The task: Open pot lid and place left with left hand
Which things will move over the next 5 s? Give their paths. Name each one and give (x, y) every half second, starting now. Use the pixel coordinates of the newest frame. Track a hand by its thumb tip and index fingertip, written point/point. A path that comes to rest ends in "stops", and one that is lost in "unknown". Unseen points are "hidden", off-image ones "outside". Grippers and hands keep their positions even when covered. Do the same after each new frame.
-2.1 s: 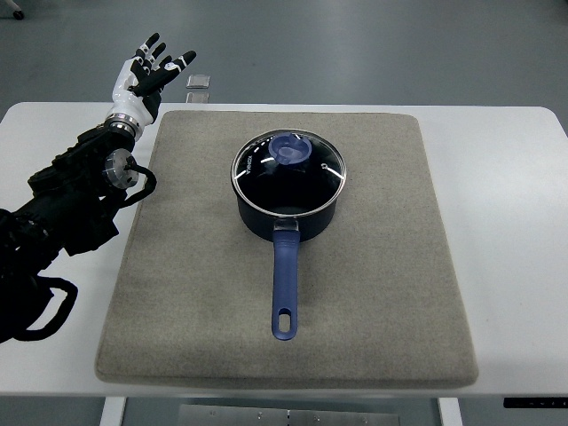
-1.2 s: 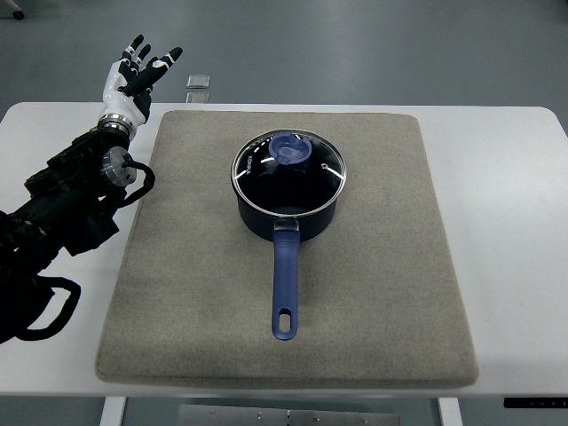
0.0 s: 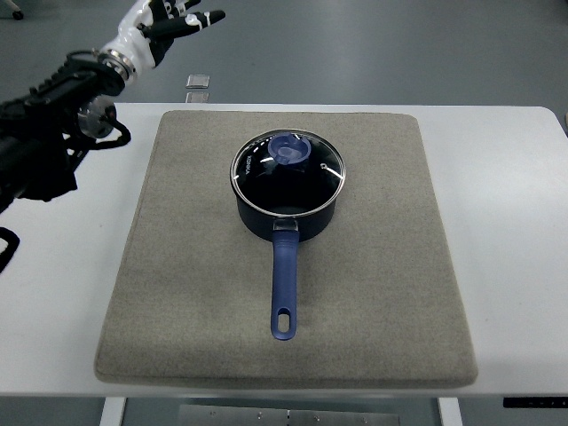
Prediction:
black and white robot hand: (224, 14)/(200, 0) (265, 34)/(259, 0) (264, 113)/(313, 54) (258, 145)/(331, 99) (253, 147)/(330, 119) (249, 150)/(328, 137) (250, 157)/(324, 144) (249, 163)/(321, 147) (251, 165)/(324, 148) (252, 165)/(326, 149) (251, 163)/(318, 150)

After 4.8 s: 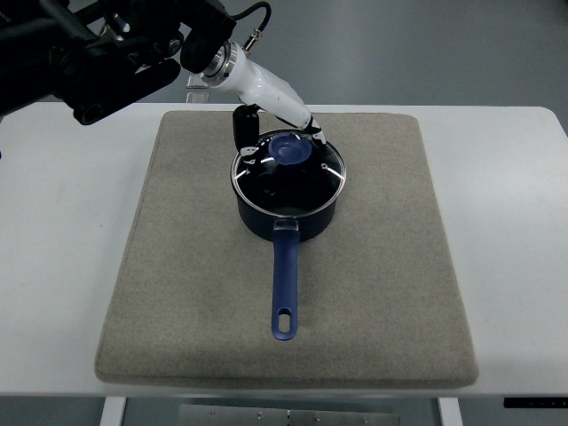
glass lid with blue knob: (288, 172) (284, 173) (278, 174) (280, 171) (280, 158) (280, 145) (239, 124) (188, 112) (167, 134) (152, 156) (151, 178)
black and white robot hand: (250, 164)/(325, 149) (252, 162)/(311, 150) (258, 163)/(306, 152) (264, 159)/(309, 149) (264, 147)/(308, 138) (265, 135)/(306, 127) (223, 116)/(261, 105) (172, 106)/(208, 92) (151, 128)/(187, 114) (138, 151)/(172, 137) (138, 174)/(170, 160)

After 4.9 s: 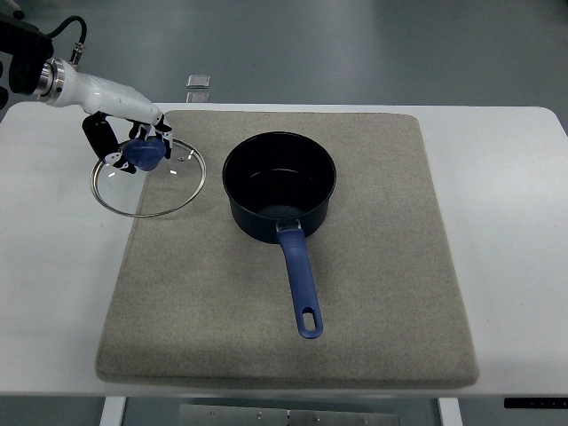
glass lid with blue knob: (148, 177) (163, 184) (175, 190) (183, 187) (188, 182) (191, 188) stops
black and white robot hand: (135, 172)/(168, 158) (150, 181)/(182, 167) (163, 188)/(194, 174) (173, 186)/(203, 171) (174, 179)/(210, 156) (161, 177)/(212, 139) (186, 79)/(198, 31) outside (150, 0)/(120, 0) (141, 12)/(109, 0) (150, 31)/(117, 8)

